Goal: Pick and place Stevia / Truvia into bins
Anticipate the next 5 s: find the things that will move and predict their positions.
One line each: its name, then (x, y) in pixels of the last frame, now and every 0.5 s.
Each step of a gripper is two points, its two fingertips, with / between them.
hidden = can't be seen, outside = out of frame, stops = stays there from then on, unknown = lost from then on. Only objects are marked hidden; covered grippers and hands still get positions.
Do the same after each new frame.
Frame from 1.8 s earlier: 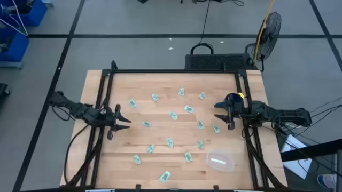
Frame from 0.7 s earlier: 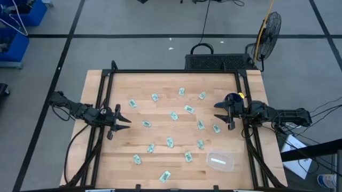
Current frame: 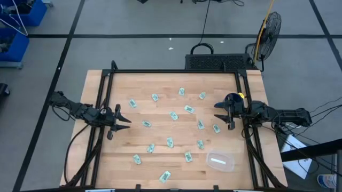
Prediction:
robot's left gripper: (131, 123)/(130, 127) (131, 123)/(130, 127) (131, 123)/(130, 127) (131, 123)/(130, 127) (131, 124)/(129, 129) (132, 118)/(131, 123) (130, 115)/(129, 119) (129, 113)/(129, 118) (129, 111)/(129, 116) (129, 109)/(129, 114) (128, 103)/(129, 107)

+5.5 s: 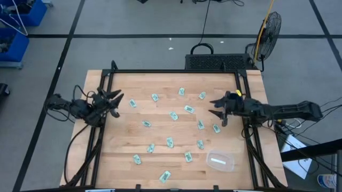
green sweetener packet: (202, 95) hidden hidden hidden hidden hidden hidden hidden (212, 161) stops
robot's left gripper: (121, 90)/(124, 94) (128, 85)/(131, 89) (136, 81)/(140, 84) stops
robot's right gripper: (208, 109)/(209, 102) (198, 99)/(201, 92) (201, 98)/(204, 92) (201, 99)/(204, 93) (202, 98)/(203, 97) (201, 101)/(201, 101) (211, 149)/(211, 149) (214, 159)/(214, 159) (213, 160)/(214, 159) (212, 147)/(212, 144) (216, 128)/(217, 125)

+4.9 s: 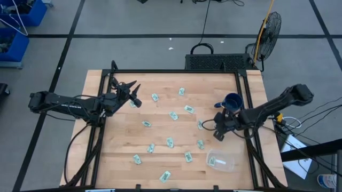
green sweetener packet: (216, 129) hidden hidden (209, 132) hidden hidden hidden (215, 154) stops
robot's right gripper: (215, 128)/(217, 126) (215, 127)/(217, 123) (214, 125)/(214, 125) (212, 146)/(212, 146) (217, 156)/(217, 156) (216, 157)/(217, 155) (206, 154)/(206, 152) (200, 123)/(201, 121) (197, 122)/(199, 118) stops

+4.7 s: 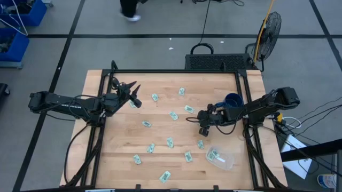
robot's right gripper: (198, 122)/(199, 118) (199, 121)/(201, 118) (200, 119)/(201, 117) (199, 120)/(199, 120) (198, 121)/(198, 120) (198, 119)/(199, 114) (200, 118)/(201, 114) (198, 118)/(198, 118) (204, 140)/(204, 140) (216, 155)/(216, 155) (218, 155)/(218, 153)

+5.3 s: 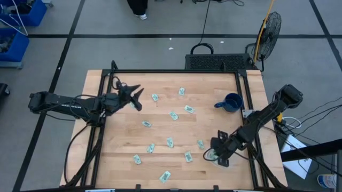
green sweetener packet: (133, 103) (133, 103) (133, 103) (133, 103) (133, 103) (133, 103) (133, 103) (134, 103) (139, 102) (151, 102) (164, 103)
robot's left gripper: (141, 85)/(144, 89) (139, 92)/(142, 94) (126, 100)/(129, 101) (129, 105)/(132, 104) (129, 105)/(132, 105) (129, 104)/(132, 103) (130, 103)/(133, 102) (132, 102)/(134, 102) (137, 102)/(137, 102) (150, 100)/(150, 100) (163, 103)/(163, 103)
robot's right gripper: (214, 154)/(214, 152) (205, 145)/(204, 142) (199, 124)/(199, 121) (198, 119)/(198, 116) (198, 116)/(198, 113) (198, 115)/(198, 112) (198, 115)/(198, 112) (198, 115)/(198, 112) (198, 115)/(198, 112) (197, 115)/(198, 112) (187, 109)/(188, 106)

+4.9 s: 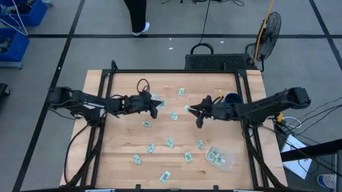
green sweetener packet: (162, 103) (172, 105) (178, 107) (180, 107) (182, 107) (183, 107) (202, 135) (217, 155) stops
robot's left gripper: (162, 102)/(162, 102) (171, 104)/(171, 104) (178, 105)/(178, 105) (179, 104)/(179, 104) (180, 104)/(180, 104) (179, 103)/(180, 104) (177, 98)/(177, 99) (176, 95)/(176, 96) stops
robot's right gripper: (188, 109)/(190, 107) (182, 106)/(184, 103) (181, 105)/(183, 102) (180, 105)/(182, 102) (181, 104)/(181, 103) (182, 105)/(182, 105) (202, 136)/(202, 136) (220, 158)/(220, 158) (221, 157)/(221, 156) (210, 151)/(209, 150) (200, 136)/(200, 134)

